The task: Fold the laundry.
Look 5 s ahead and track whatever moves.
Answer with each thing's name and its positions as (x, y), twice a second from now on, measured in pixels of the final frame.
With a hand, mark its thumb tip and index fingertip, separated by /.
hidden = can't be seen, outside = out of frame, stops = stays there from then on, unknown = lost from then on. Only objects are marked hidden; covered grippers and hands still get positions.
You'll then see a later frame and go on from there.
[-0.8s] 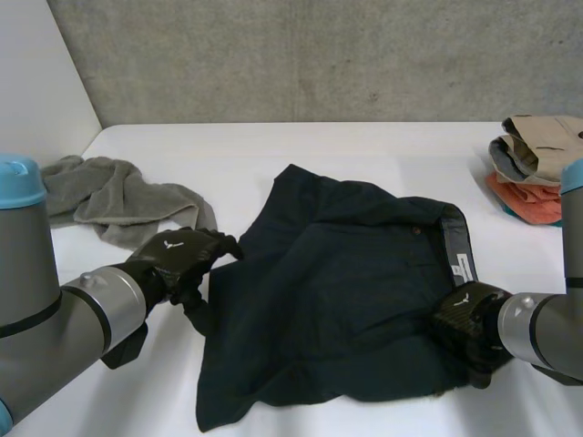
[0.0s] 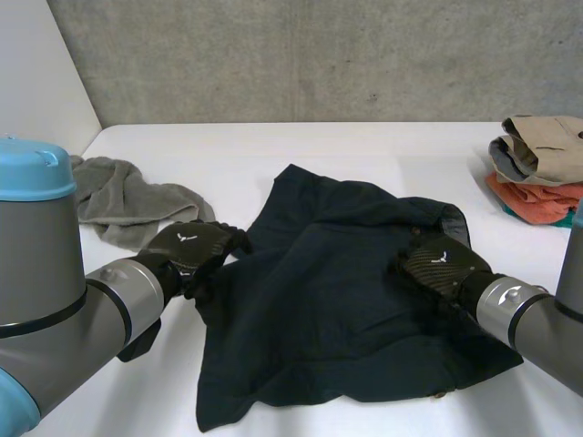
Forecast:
dark navy shorts: (341, 297) (344, 288) (348, 280) (335, 236) (315, 193) (307, 230) (305, 241) (320, 275) (328, 296) (323, 295) (317, 292)
left robot hand: (210, 301)/(249, 249) (227, 281)/(254, 240) (243, 261)/(260, 231) (240, 222)/(252, 192) (228, 203)/(243, 166) (226, 272)/(250, 230) (219, 267)/(240, 231) (228, 259)/(247, 225) (219, 255)/(234, 226) (200, 296)/(220, 256) (204, 378)/(240, 302)
right robot hand: (425, 300)/(393, 269) (427, 279)/(400, 249) (428, 257)/(408, 230) (420, 217)/(404, 196) (406, 201)/(393, 186) (405, 283)/(391, 258) (415, 289)/(400, 266) (429, 321)/(412, 297) (437, 338)/(418, 314) (436, 329)/(417, 301) (435, 312)/(416, 281)

